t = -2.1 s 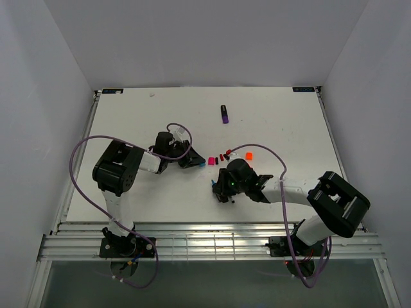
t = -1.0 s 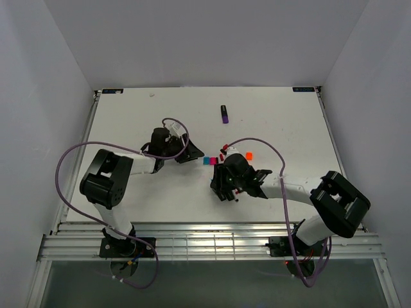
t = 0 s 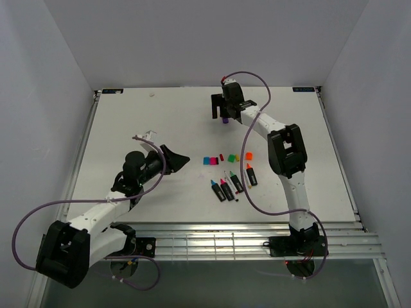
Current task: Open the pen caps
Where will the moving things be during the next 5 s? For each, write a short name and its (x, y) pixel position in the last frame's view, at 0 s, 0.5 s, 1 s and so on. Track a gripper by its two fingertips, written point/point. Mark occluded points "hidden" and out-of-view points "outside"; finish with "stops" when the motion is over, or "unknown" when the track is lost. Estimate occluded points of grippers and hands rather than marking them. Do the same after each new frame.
purple highlighter cap: (225, 120) (224, 121) (223, 122) (222, 123) (218, 134) (212, 161) (210, 166) (210, 168) (209, 171) (205, 178) (201, 194)
black highlighter with purple tip: (224, 113) (223, 114) (222, 115) (220, 116) (214, 122) (207, 149) (207, 155) (208, 156) (209, 158) (209, 167) (208, 183)
robot's left gripper: (183, 159)/(189, 158) (184, 156)/(190, 155) (185, 157)/(190, 157) (187, 160)/(193, 159) (199, 163)/(205, 163) (211, 169)/(219, 170) (207, 171)/(216, 170) (210, 171)/(217, 171) (213, 174)/(215, 174) (206, 181)/(208, 182) (200, 202)/(202, 204)
robot's right gripper: (216, 114)/(232, 112) (220, 115)/(234, 113) (223, 114)/(228, 113) (218, 116)/(223, 117) (212, 122)/(217, 123) (205, 151)/(210, 151) (204, 156)/(210, 156) (205, 159)/(210, 159) (206, 160)/(211, 160) (215, 174)/(232, 167) (219, 194)/(230, 179)

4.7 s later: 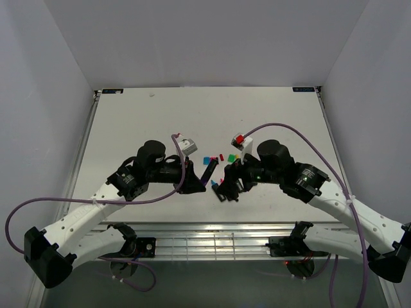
purple highlighter cap: (204, 182) (198, 204) (198, 207) (199, 208) (206, 199) (211, 175) (215, 158) (214, 154) (214, 154) (215, 157) (217, 166)
black highlighter with purple tip: (209, 171) (207, 194) (207, 198) (209, 201) (218, 194) (224, 176) (227, 163) (226, 160) (226, 161) (226, 164) (228, 173)
robot's left gripper: (204, 186)/(206, 189) (200, 208)/(200, 210) (200, 212)/(200, 213) (199, 212)/(199, 214) (187, 173)/(199, 181) (198, 164)/(206, 164) (208, 152)/(214, 154) (213, 152)/(216, 154) (218, 154)/(218, 153) (218, 156)/(218, 155) (226, 167)/(227, 168)
robot's right gripper: (217, 189)/(230, 176) (220, 199)/(227, 183) (212, 201)/(213, 192) (211, 201)/(211, 200) (222, 195)/(222, 194) (226, 177)/(227, 177) (229, 166)/(230, 166) (229, 163)/(229, 164) (229, 165)/(230, 165) (229, 166)/(230, 166) (221, 169)/(225, 165)

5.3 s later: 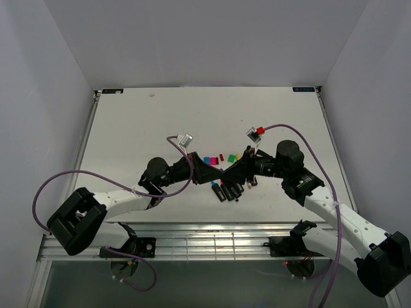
purple highlighter cap: (219, 172) (216, 169) (216, 169) (211, 162) (186, 136) (193, 155) (195, 161) (197, 159) stops
black highlighter with purple tip: (229, 179) (224, 179) (224, 179) (225, 183) (229, 202) (215, 191) (214, 194) (212, 192) stops
robot's left gripper: (225, 173)/(225, 173) (219, 168)/(220, 168) (220, 169)/(220, 169) (219, 166)/(219, 166) (190, 133)/(191, 132) (195, 156)/(196, 155) (197, 162)/(198, 161) (198, 159)/(200, 157) (198, 159)/(201, 157) (195, 159)/(199, 157) (192, 164)/(196, 161)
robot's right gripper: (220, 176)/(223, 172) (222, 188)/(223, 184) (220, 184)/(221, 182) (219, 182)/(220, 181) (224, 202)/(225, 202) (210, 192)/(211, 191) (210, 197)/(212, 197) (208, 193)/(210, 192) (209, 191)/(211, 190) (208, 190)/(213, 189) (209, 187)/(215, 186)

